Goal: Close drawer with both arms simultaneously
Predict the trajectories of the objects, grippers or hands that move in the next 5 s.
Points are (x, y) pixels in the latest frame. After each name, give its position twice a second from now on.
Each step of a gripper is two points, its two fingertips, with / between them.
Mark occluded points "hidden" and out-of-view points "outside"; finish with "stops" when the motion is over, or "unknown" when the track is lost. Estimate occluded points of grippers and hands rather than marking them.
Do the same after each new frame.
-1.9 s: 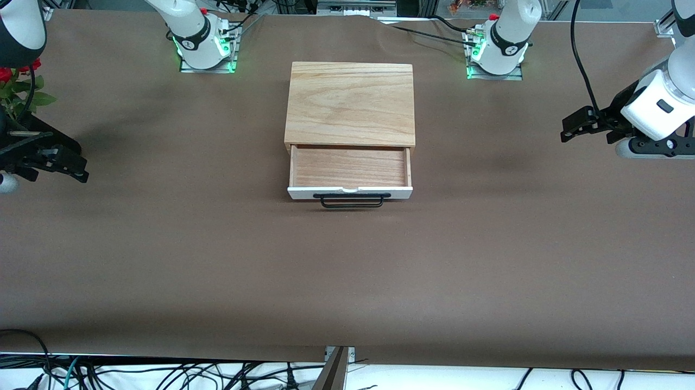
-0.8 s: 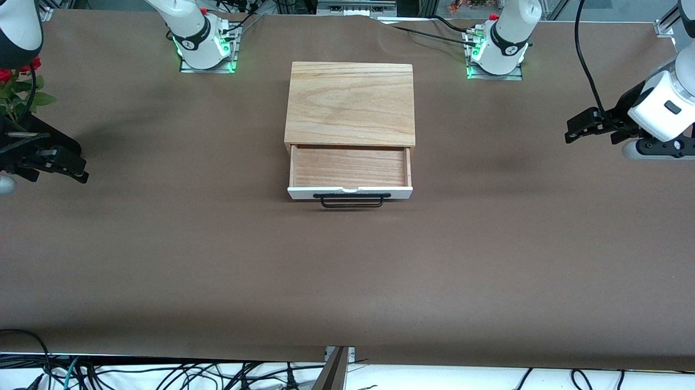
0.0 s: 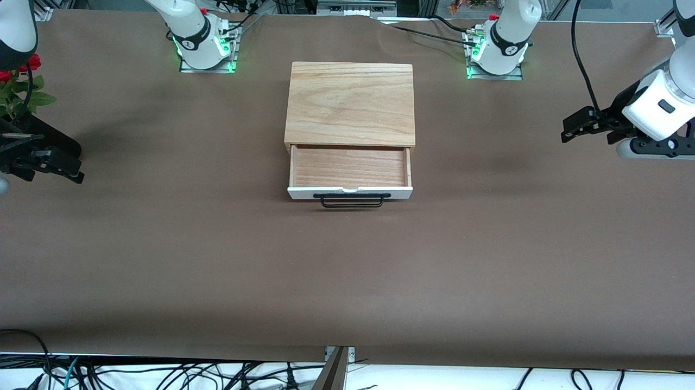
robot's left gripper: (564, 138)/(606, 139) (564, 139)/(607, 140) (559, 140)/(601, 141) (552, 148)/(593, 149) (496, 166)/(531, 172) (431, 190)/(461, 197) (399, 204)/(427, 210) (373, 208)/(400, 212) (373, 204)/(399, 208) (372, 197)/(399, 202) (372, 194)/(399, 199)
robot's right gripper: (35, 178)/(80, 180) (35, 178)/(80, 180) (35, 178)/(80, 180) (35, 178)/(80, 180) (35, 178)/(80, 180) (42, 180)/(86, 182) (129, 196)/(167, 192) (208, 217)/(240, 210) (253, 215)/(283, 206) (278, 207)/(307, 197) (287, 204)/(316, 193)

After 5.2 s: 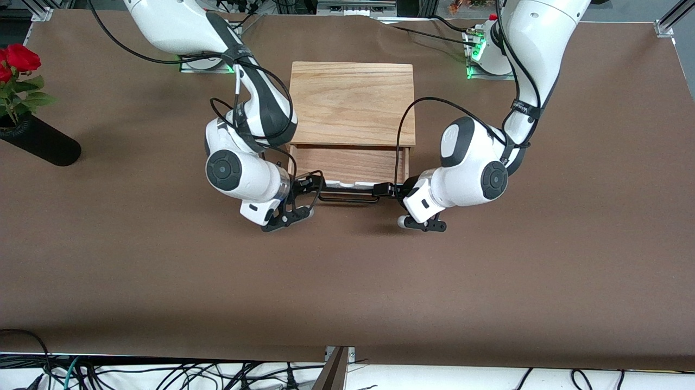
white-fronted wooden drawer: (350, 154) (350, 141) (350, 128) (350, 118) stops
robot's left gripper: (372, 193)/(399, 198) (373, 181)/(398, 185) (375, 164)/(401, 170) (377, 154)/(403, 160) (393, 161)/(419, 166) (448, 173)/(474, 177) (525, 144)/(563, 148) (586, 136)/(629, 137) (588, 141)/(632, 142) (586, 145)/(630, 146) (585, 146)/(629, 148)
robot's right gripper: (291, 201)/(319, 189) (296, 186)/(323, 174) (297, 172)/(324, 159) (298, 162)/(324, 149) (296, 161)/(323, 149) (285, 180)/(313, 169) (256, 210)/(285, 198) (206, 233)/(240, 224) (115, 236)/(155, 231) (31, 197)/(82, 193) (27, 164)/(74, 163)

